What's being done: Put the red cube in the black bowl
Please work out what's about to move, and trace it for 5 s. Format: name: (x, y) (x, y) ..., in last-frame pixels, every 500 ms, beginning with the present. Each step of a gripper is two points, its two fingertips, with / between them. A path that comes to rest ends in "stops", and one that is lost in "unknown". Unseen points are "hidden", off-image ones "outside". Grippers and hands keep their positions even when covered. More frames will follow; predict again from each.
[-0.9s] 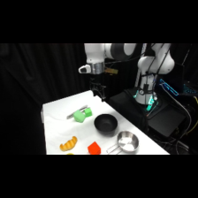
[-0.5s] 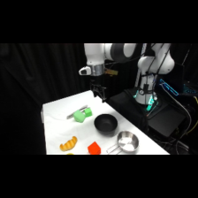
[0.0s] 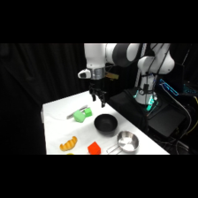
red cube: (94, 149) (94, 149) (94, 149) (94, 149) (94, 149) (94, 149) (94, 149) (95, 149) (95, 145) (96, 140) (100, 128)
gripper: (95, 100)/(103, 106) (95, 110)/(105, 118) (91, 120)/(101, 131) (89, 131)/(99, 143) (87, 136)/(96, 149) (91, 141)/(99, 154) (92, 144)/(101, 158) (93, 148)/(98, 156) (93, 148)/(97, 155) (94, 139)/(99, 146) (98, 125)/(103, 132)

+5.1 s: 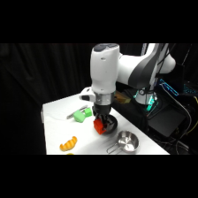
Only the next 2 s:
red cube: (101, 126) (103, 115) (104, 112) (105, 115) (107, 125)
gripper: (99, 124)/(104, 130) (101, 113)/(105, 118) (103, 111)/(106, 115) (104, 114)/(107, 118) (104, 115)/(109, 122)

